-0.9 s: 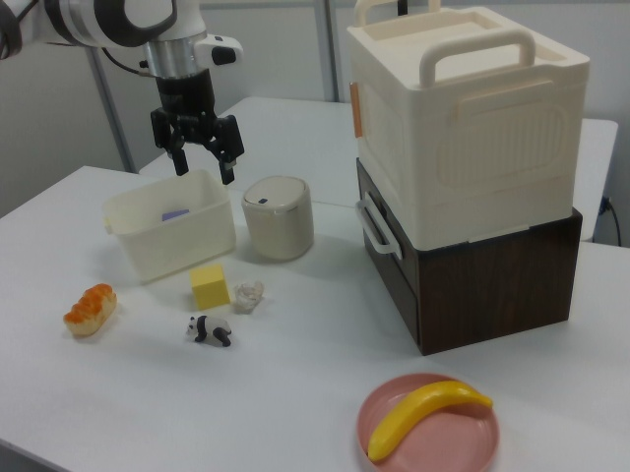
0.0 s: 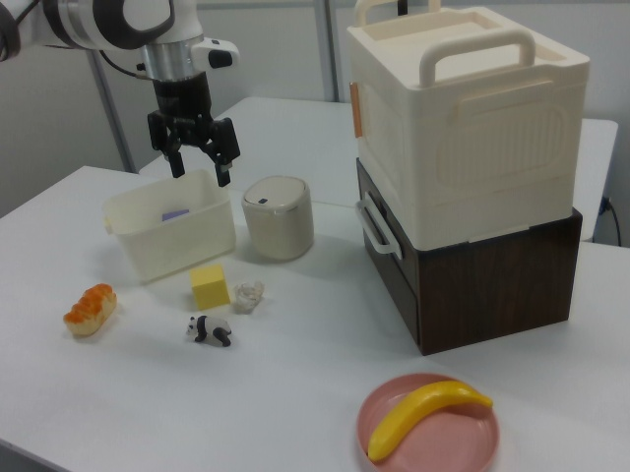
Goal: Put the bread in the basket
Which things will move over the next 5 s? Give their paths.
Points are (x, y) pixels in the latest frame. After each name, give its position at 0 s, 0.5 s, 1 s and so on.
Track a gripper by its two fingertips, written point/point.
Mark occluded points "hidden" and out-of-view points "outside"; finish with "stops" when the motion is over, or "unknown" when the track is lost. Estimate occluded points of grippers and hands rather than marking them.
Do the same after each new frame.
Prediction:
orange-topped bread roll: (91, 310) (91, 310) (91, 310) (91, 310) (91, 310) (90, 309) (90, 308) (99, 290) (123, 248) (147, 205) hidden
gripper: (226, 183)/(184, 176) (224, 186)/(182, 179) (206, 192)/(164, 186) (161, 212)/(119, 208) (106, 265)/(64, 264) (107, 300)/(65, 302) (109, 319)/(77, 322) (93, 304)/(86, 305) (93, 238)/(87, 239) (137, 205)/(131, 205) (173, 201)/(165, 199)

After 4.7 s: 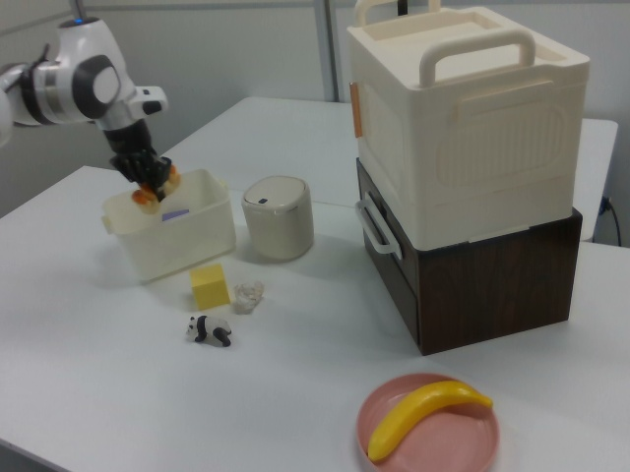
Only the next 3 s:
gripper: (164, 200)/(158, 199) (173, 201)/(163, 198) (180, 199)/(151, 190) (174, 181)/(144, 172) (161, 162)/(126, 156) (219, 162)/(176, 157) (227, 174)/(184, 170)

